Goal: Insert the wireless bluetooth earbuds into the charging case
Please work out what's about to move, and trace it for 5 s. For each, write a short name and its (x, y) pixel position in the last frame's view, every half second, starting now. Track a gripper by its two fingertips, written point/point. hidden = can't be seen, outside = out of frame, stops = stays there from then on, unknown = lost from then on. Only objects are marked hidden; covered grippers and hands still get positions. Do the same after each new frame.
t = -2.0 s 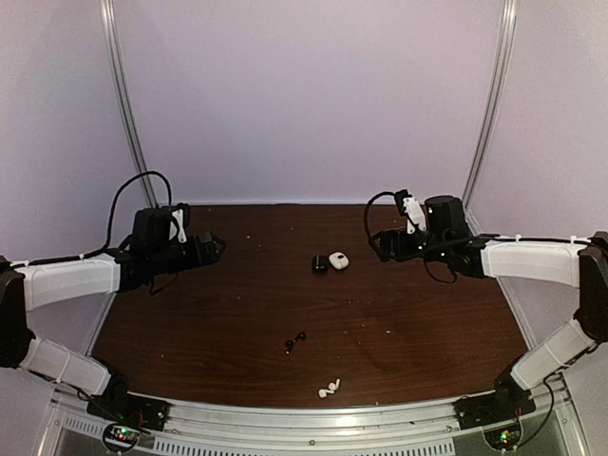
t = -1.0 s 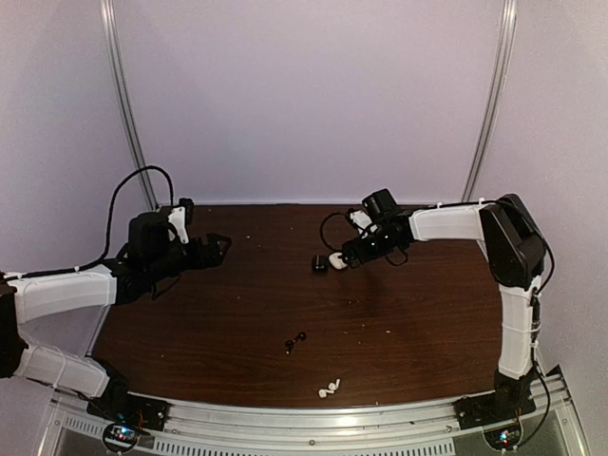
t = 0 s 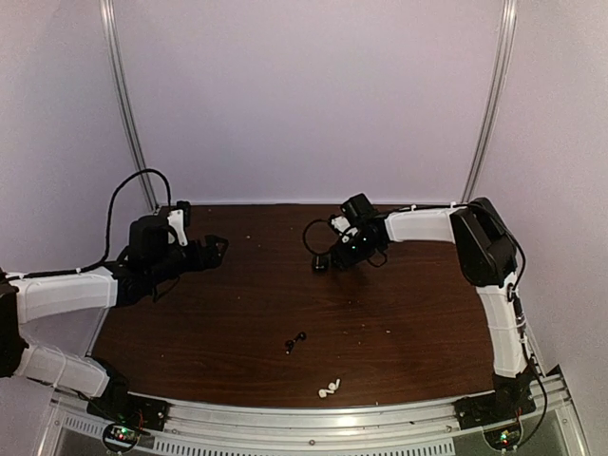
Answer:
white charging case: hidden (337, 249) (321, 197) (297, 225) (288, 238) (287, 243) (282, 252) (272, 264) (271, 276) stops
left gripper: (226, 240)/(228, 245) (227, 239)/(233, 247) (244, 235)/(272, 257) (274, 226)/(299, 264) (278, 223)/(301, 261) (281, 228)/(299, 260) (279, 234)/(291, 268) (271, 241)/(273, 285) (274, 252)/(268, 299) stops
right gripper: (329, 253)/(337, 270) (329, 244)/(335, 256) (315, 196)/(317, 202) (292, 224)/(295, 230) (284, 238)/(287, 244) (284, 243)/(288, 249) (286, 245)/(289, 251) (288, 251)/(289, 259) (291, 256)/(287, 279) (280, 264)/(279, 280) (281, 264)/(281, 278)

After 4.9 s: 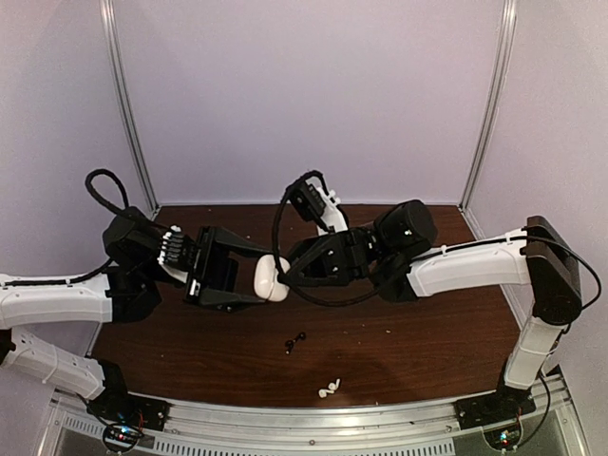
white charging case: (272, 278) (275, 278) (283, 261) (313, 246) (325, 241) (327, 240) (329, 239) (331, 242) (328, 255) (327, 259) (327, 264)
left gripper: (273, 253)/(267, 301) (275, 253)/(270, 301) (264, 222)/(268, 282) (272, 223)/(292, 273) (305, 229)/(323, 268) (324, 229)/(333, 258) (332, 229)/(336, 253) (332, 233)/(335, 256) (322, 249)/(330, 271) (320, 252)/(330, 275) (313, 249)/(323, 283)
right gripper: (281, 264)/(280, 278) (284, 263)/(283, 278) (293, 249)/(290, 262) (319, 241)/(314, 249) (328, 238)/(322, 244) (333, 237)/(327, 244) (336, 236)/(330, 244) (337, 240)/(331, 248) (330, 254)/(325, 263) (329, 260)/(325, 268) (330, 263)/(324, 272)

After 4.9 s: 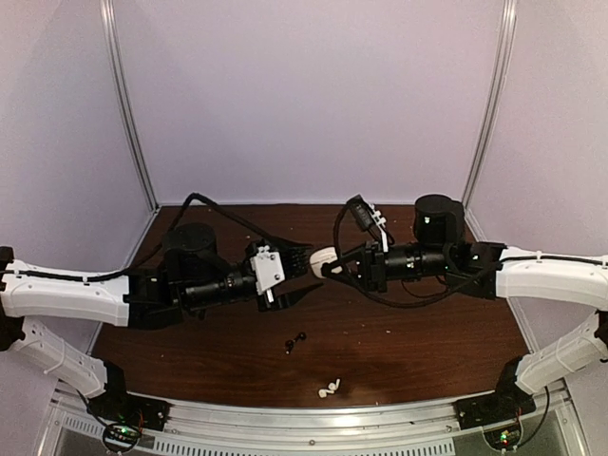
white charging case: (326, 263) (334, 268) (333, 293) (335, 291) (334, 285) (333, 283) stops
left gripper: (313, 249)/(323, 283) (315, 252)/(320, 283) (327, 269)/(328, 293) (329, 274)/(331, 293) (327, 273)/(329, 289) (325, 270)/(327, 287) (324, 271)/(326, 287) (323, 269)/(325, 285) (324, 269)/(326, 285) (325, 265)/(325, 288) (327, 261)/(326, 285)
right gripper: (329, 262)/(323, 271) (339, 269)/(333, 277) (340, 293)/(332, 304) (342, 290)/(333, 301) (344, 281)/(334, 299) (344, 272)/(332, 295) (342, 272)/(329, 293) (342, 270)/(330, 296) (342, 271)/(331, 297) (341, 273)/(329, 293) (342, 272)/(329, 290)

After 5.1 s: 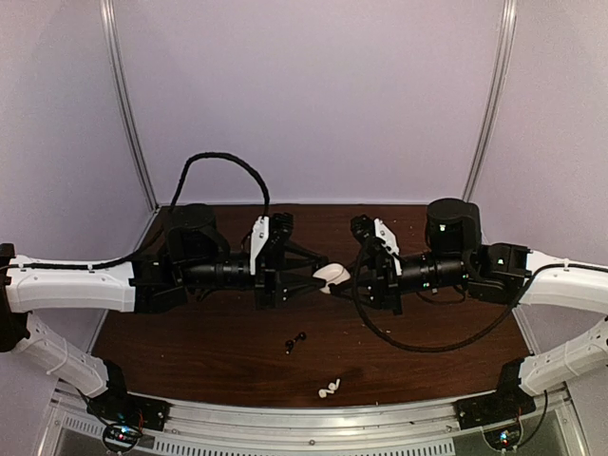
white charging case: (332, 278) (330, 282) (330, 283) (331, 283) (337, 279) (350, 272) (371, 267) (377, 266) stops
left gripper: (328, 259)/(327, 283) (315, 244)/(319, 266) (318, 250)/(321, 273) (326, 265)/(326, 287) (313, 254)/(315, 275) (292, 234)/(299, 258) (301, 331)/(303, 353) (310, 373)/(312, 394) (317, 384)/(319, 399) (321, 386)/(323, 400) (321, 386)/(323, 398)
right gripper: (342, 272)/(330, 289) (341, 274)/(329, 292) (341, 276)/(329, 294) (341, 276)/(329, 294) (348, 275)/(336, 291) (361, 271)/(349, 286) (380, 270)/(369, 281) (384, 270)/(375, 279) stops

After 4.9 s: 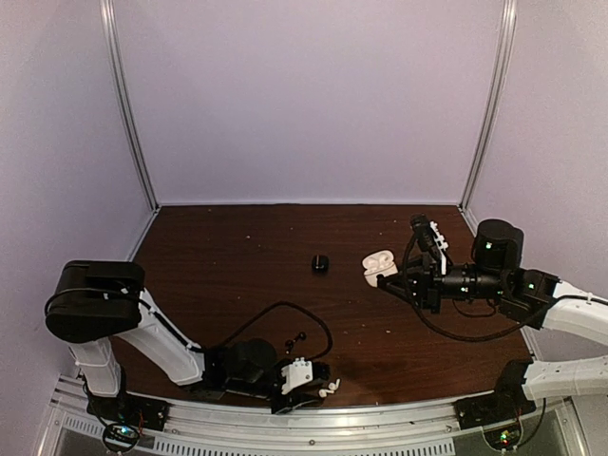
white charging case: (380, 269) (377, 272) (374, 275) (351, 299) (341, 307) (334, 313) (325, 320) (320, 325) (318, 328) (315, 332) (314, 333)
white earbud: (325, 392) (323, 386) (320, 381) (315, 352) hidden hidden hidden hidden hidden hidden hidden
left gripper: (322, 388)/(324, 400) (319, 381)/(322, 393) (317, 375)/(319, 385) (311, 347)/(314, 356) (306, 329)/(308, 338) (306, 317)/(307, 327) (316, 315)/(316, 324) (320, 316)/(320, 324) (322, 318)/(322, 326) stops
right gripper: (388, 272)/(377, 280) (385, 274)/(374, 283) (382, 277)/(372, 287) (361, 298)/(352, 311) (352, 305)/(342, 320) (345, 311)/(335, 327) (336, 317)/(327, 333) (331, 322)/(322, 337) (328, 325)/(320, 340) (326, 328)/(317, 343) (325, 329)/(316, 343)

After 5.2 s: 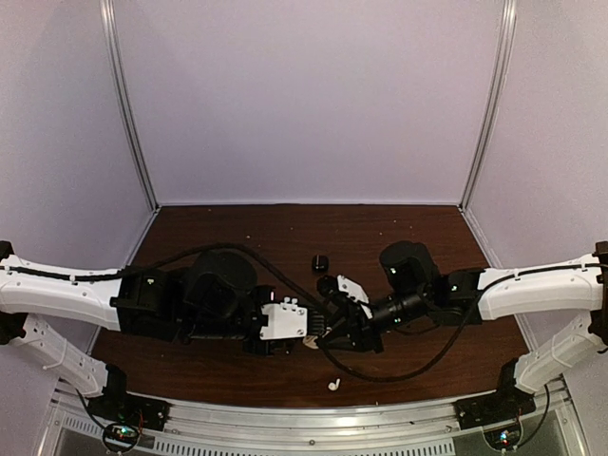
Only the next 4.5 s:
white charging case: (314, 333) (314, 333) (315, 336) (316, 335) (316, 329) (324, 309) (352, 283) (383, 261) (391, 262) (393, 263)
white earbud: hidden hidden hidden hidden hidden (328, 308) (357, 281) (389, 258) (397, 258) (399, 259)
left gripper: (325, 321)/(325, 329) (327, 325)/(327, 332) (329, 332)/(328, 340) (327, 335)/(331, 349) (321, 324)/(331, 350) (313, 297)/(320, 325) (305, 299)/(308, 320) (310, 361)/(313, 376) (328, 384)/(328, 394) (325, 367)/(327, 374)
right gripper: (325, 329)/(316, 343) (325, 329)/(316, 343) (326, 332)/(318, 347) (326, 332)/(319, 347) (327, 329)/(320, 344) (335, 310)/(327, 324) (361, 286)/(351, 296) (389, 267)/(380, 273) (396, 267)/(387, 273) (398, 268)/(389, 274)

